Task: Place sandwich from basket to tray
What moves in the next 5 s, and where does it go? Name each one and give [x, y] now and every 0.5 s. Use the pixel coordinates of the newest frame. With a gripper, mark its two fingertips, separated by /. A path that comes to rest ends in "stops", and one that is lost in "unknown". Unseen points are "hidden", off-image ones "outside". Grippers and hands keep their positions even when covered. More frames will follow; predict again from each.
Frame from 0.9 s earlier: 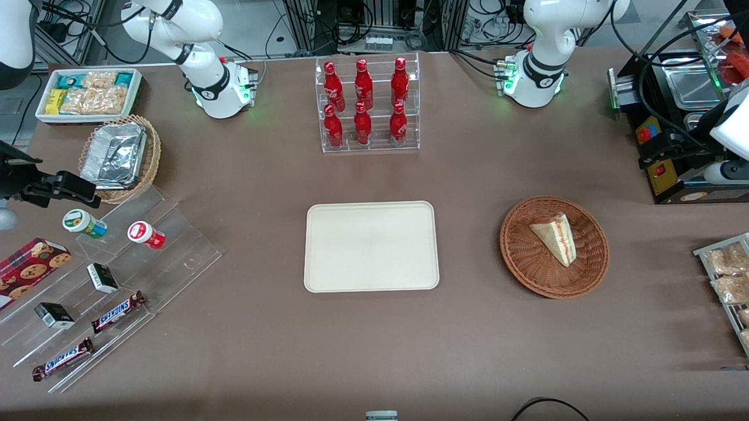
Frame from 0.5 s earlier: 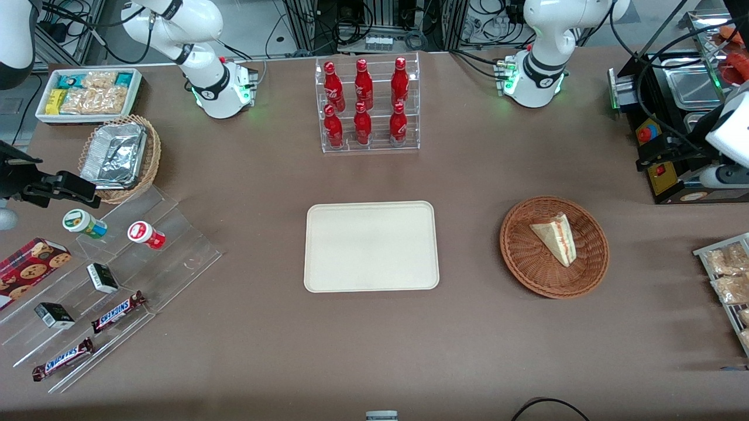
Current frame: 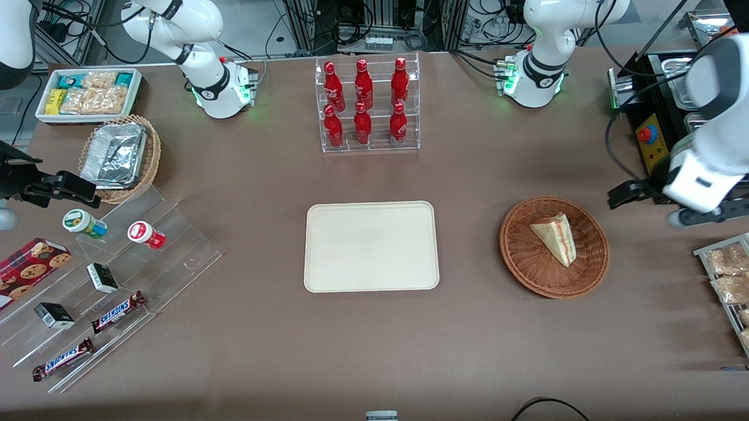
triangular sandwich: [556, 237] [556, 237] [556, 237] [556, 237] [556, 237] [549, 239] [518, 240] [468, 243] [425, 249] [408, 251] [399, 249]
gripper: [611, 205]/[651, 197] [576, 221]/[608, 207] [560, 226]/[589, 212] [551, 236]/[577, 222] [546, 237]/[565, 225] [551, 233]/[560, 228] [518, 229]/[524, 227] [464, 225]/[470, 225] [423, 233]/[429, 233] [408, 238]/[414, 238] [397, 236]/[403, 236]

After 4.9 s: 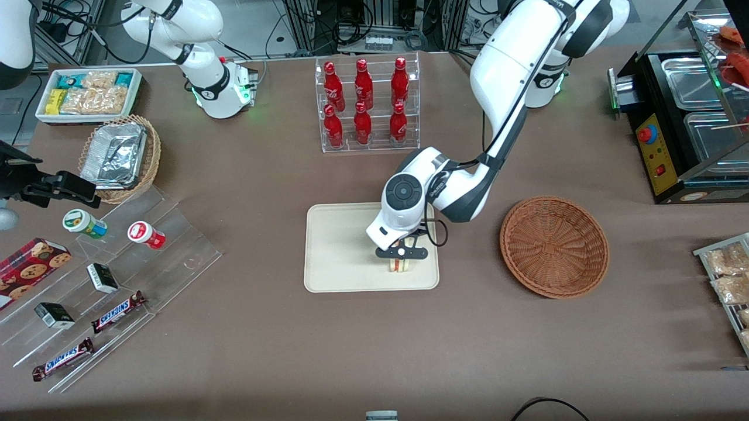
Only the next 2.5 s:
gripper: [398, 236]/[404, 237] [391, 237]/[406, 237] [382, 243]/[414, 242] [418, 265]/[454, 263] [493, 269]/[532, 267] [533, 244]/[575, 241]

